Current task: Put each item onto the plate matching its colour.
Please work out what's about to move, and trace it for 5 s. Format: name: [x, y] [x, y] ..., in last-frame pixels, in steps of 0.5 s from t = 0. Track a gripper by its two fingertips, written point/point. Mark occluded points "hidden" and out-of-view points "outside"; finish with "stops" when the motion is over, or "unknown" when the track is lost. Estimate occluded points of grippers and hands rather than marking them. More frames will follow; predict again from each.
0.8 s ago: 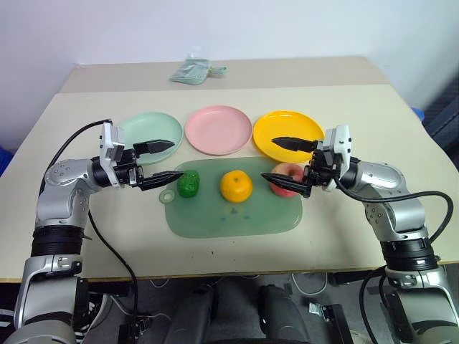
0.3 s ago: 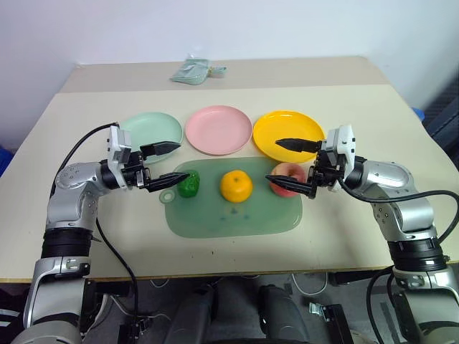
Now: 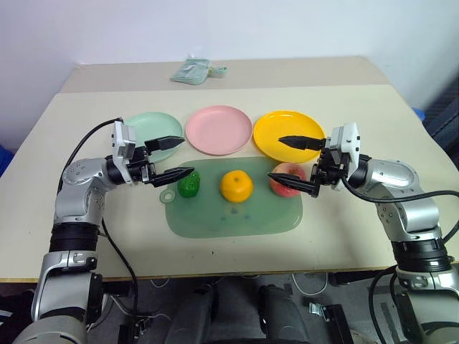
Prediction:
bumpy green fruit: [188, 183] [188, 183] [188, 183] [187, 186] [161, 156] [137, 128] [143, 141] [148, 153] stops
left gripper: [185, 140]/[194, 168] [174, 148]/[182, 174] [197, 164]/[204, 193] [203, 174]/[207, 197] [169, 147]/[181, 157] [135, 120]/[155, 119] [170, 125]/[184, 138] [198, 130]/[208, 156] [193, 136]/[202, 161] [189, 141]/[197, 167] [186, 145]/[194, 171]
right gripper: [278, 139]/[267, 174] [279, 146]/[267, 180] [280, 145]/[268, 179] [281, 147]/[269, 182] [280, 136]/[266, 171] [280, 120]/[263, 155] [281, 135]/[265, 165] [282, 145]/[268, 172] [280, 144]/[267, 173] [278, 144]/[265, 174] [272, 139]/[260, 170]

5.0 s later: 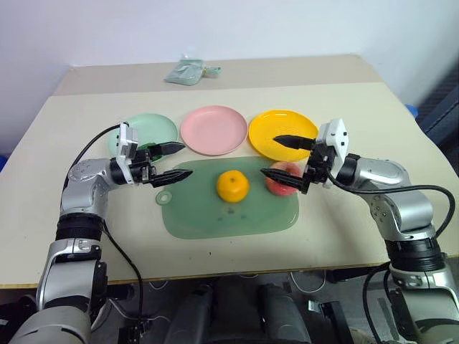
orange: [233, 186] [233, 186] [233, 186] [232, 187] [233, 155] [265, 135] [286, 137] stops
pink-red apple: [284, 178] [284, 178] [284, 178] [284, 178] [284, 178] [281, 178] [280, 178] [284, 178] [288, 177] [289, 176] [221, 123]
left gripper: [186, 145]/[194, 171] [194, 144]/[201, 171] [187, 152]/[191, 181] [178, 159]/[180, 189] [178, 159]/[181, 189] [182, 153]/[187, 184] [186, 151]/[191, 183] [188, 153]/[191, 184] [188, 153]/[191, 184] [188, 153]/[191, 184] [174, 133]/[188, 160]
right gripper: [272, 139]/[260, 170] [265, 133]/[251, 165] [244, 147]/[231, 175] [234, 165]/[222, 192] [238, 140]/[226, 162] [267, 121]/[253, 139] [282, 136]/[269, 158] [278, 158]/[267, 187] [280, 161]/[272, 184] [280, 161]/[273, 182] [218, 105]/[204, 128]

